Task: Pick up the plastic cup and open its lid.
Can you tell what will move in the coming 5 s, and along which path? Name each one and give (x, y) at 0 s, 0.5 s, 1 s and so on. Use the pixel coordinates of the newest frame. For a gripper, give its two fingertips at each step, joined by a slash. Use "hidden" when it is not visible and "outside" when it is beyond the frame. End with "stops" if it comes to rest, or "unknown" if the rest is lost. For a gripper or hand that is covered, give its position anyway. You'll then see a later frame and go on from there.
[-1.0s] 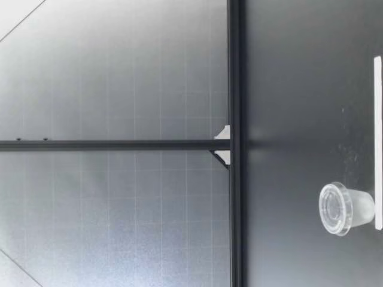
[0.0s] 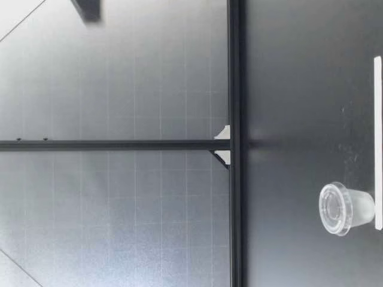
clear plastic cup with lid: (346, 209) (346, 209) (346, 209) (346, 209) (345, 208) (344, 206) (345, 201) (348, 200) (315, 193) (186, 174) (175, 157)
robot's left gripper: outside (263, 284)/outside (299, 252)/(333, 270) (319, 236)/(356, 252) (332, 220)/(371, 233) (334, 213)/(372, 224) (334, 203)/(373, 213) (335, 197)/(373, 206) (338, 199)/(360, 204) (177, 174)/(183, 178) (171, 148)/(170, 151)
robot's right gripper: (89, 10)/(89, 10) (179, 124)/(179, 124) (247, 176)/(247, 176) (278, 191)/(278, 191) (304, 195)/(304, 195) (321, 182)/(321, 182) (332, 175)/(332, 175) (331, 180)/(331, 180) (273, 166)/(273, 166) (84, 71)/(84, 71) (190, 77)/(138, 94)

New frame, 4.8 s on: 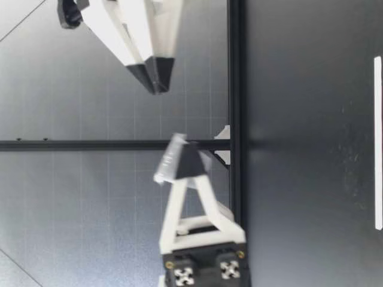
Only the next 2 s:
clear plastic cup with lid: (181, 163) (168, 148) (170, 147) (172, 147) (173, 146)
robot's left gripper: (189, 158)/(190, 161) (172, 142)/(171, 144) (171, 141)/(170, 144) (182, 143)/(182, 147) (176, 142)/(176, 145)
robot's right gripper: (162, 78)/(141, 85) (172, 95)/(119, 107) (178, 109)/(126, 119) (71, 48)/(28, 49) (131, 57)/(85, 62)

